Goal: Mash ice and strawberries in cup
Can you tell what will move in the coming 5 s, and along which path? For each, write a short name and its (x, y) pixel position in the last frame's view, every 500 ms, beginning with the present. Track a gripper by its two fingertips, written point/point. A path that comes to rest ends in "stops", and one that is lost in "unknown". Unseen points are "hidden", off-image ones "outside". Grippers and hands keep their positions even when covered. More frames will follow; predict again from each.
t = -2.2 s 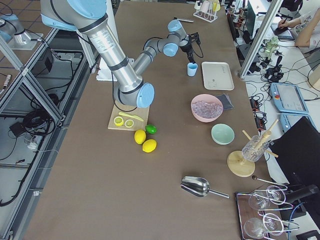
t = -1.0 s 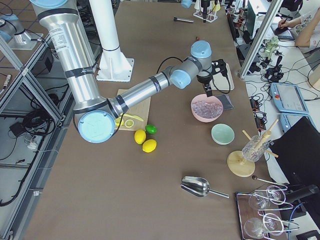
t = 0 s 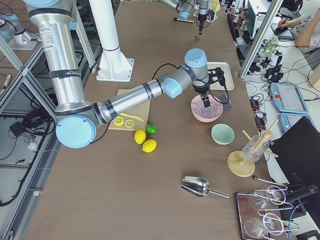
red strawberry: (198, 38) (198, 38) (198, 38) (198, 38) (198, 38) (199, 39) (200, 41) (202, 44) (199, 51) (197, 56) hidden
robot's left gripper: (200, 30)/(199, 35) (199, 34)/(198, 40) (198, 36)/(197, 41) (198, 36)/(197, 40) (197, 38)/(197, 40) (201, 35)/(200, 37) (205, 33)/(205, 35) (203, 43)/(202, 44) (199, 54)/(198, 55) (197, 60)/(196, 61) (196, 63)/(195, 64)
robot's right gripper: (202, 92)/(207, 106) (201, 94)/(205, 108) (201, 96)/(205, 110) (200, 97)/(205, 111) (200, 97)/(204, 111) (198, 97)/(202, 111) (197, 98)/(201, 112) (198, 98)/(202, 112) (199, 99)/(203, 112) stops

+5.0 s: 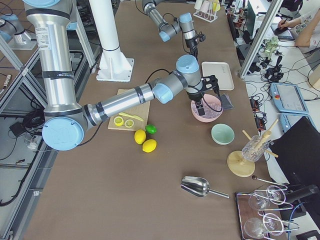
robot's left gripper: (196, 63)/(195, 64) (197, 59)/(195, 62) (201, 40)/(200, 43) (201, 26)/(200, 29) (199, 17)/(197, 21) (196, 15)/(195, 19) (195, 14)/(193, 19) (193, 15)/(192, 20) (190, 16)/(189, 21) (189, 20)/(188, 23) (188, 20)/(187, 24)
robot's right gripper: (199, 100)/(203, 114) (198, 100)/(202, 114) (197, 99)/(201, 113) (195, 101)/(199, 115) (195, 102)/(198, 116) (193, 103)/(196, 117) (193, 103)/(196, 118) (194, 104)/(197, 118) (194, 103)/(196, 117) (190, 103)/(193, 117) (190, 103)/(192, 117)

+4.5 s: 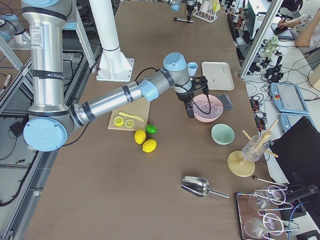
metal muddler with black tip: (183, 20) (183, 20) (186, 19) (189, 18) (197, 14) (206, 10) (211, 14) (214, 21) (209, 31) (204, 40) (203, 45)
robot's left gripper: (189, 20)/(188, 23) (188, 20)/(187, 24) (188, 21)/(188, 23) (193, 19)/(192, 21) (205, 13)/(205, 15) (215, 8)/(214, 9) (219, 1)/(218, 2) (220, 14)/(220, 14) (212, 28)/(211, 29) (208, 34)/(206, 35) (206, 42)/(204, 42)
robot's right gripper: (190, 103)/(193, 117) (190, 103)/(192, 117) (190, 103)/(192, 117) (190, 103)/(192, 117) (190, 103)/(192, 117) (193, 98)/(196, 111) (198, 90)/(203, 103) (200, 89)/(205, 102) (202, 94)/(206, 107) (201, 96)/(205, 109) (199, 101)/(202, 114)

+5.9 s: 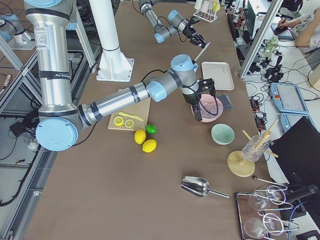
metal muddler with black tip: (201, 53) (200, 55) (200, 57) (199, 57) (201, 53) (201, 54) (201, 55) (200, 57) (200, 56) (201, 54) (207, 44)
robot's left gripper: (206, 47)/(204, 48) (206, 48)/(204, 49) (205, 51)/(203, 52) (204, 52)/(203, 54) (206, 49)/(204, 50) (207, 47)/(206, 48) (206, 50)/(204, 51) (205, 52)/(204, 53) (205, 53)/(203, 54) (204, 53)/(202, 54) (213, 40)/(211, 41)

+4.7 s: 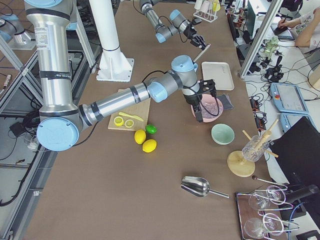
metal muddler with black tip: (201, 54) (211, 39) (206, 31) (201, 24) (195, 16) (190, 16) (185, 17) (184, 19) stops
robot's left gripper: (206, 49)/(204, 51) (217, 34)/(215, 35) (218, 23)/(217, 24) (209, 15)/(209, 16) (200, 15)/(200, 16) (195, 16)/(195, 18) (190, 17)/(190, 19) (188, 20)/(188, 21) (191, 15)/(190, 20) (199, 4)/(199, 9) outside/(207, 3)
robot's right gripper: (199, 108)/(201, 121) (200, 106)/(203, 119) (200, 103)/(204, 116) (200, 99)/(205, 112) (200, 97)/(205, 109) (200, 98)/(205, 109) (200, 98)/(205, 109) (199, 99)/(204, 110) (198, 99)/(204, 110) (198, 100)/(203, 111) (203, 106)/(208, 118)

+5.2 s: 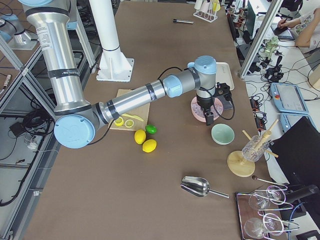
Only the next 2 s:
robot's right gripper: (203, 111)/(208, 125) (198, 120)/(201, 135) (195, 122)/(198, 137) (195, 121)/(199, 136) (196, 120)/(201, 135)

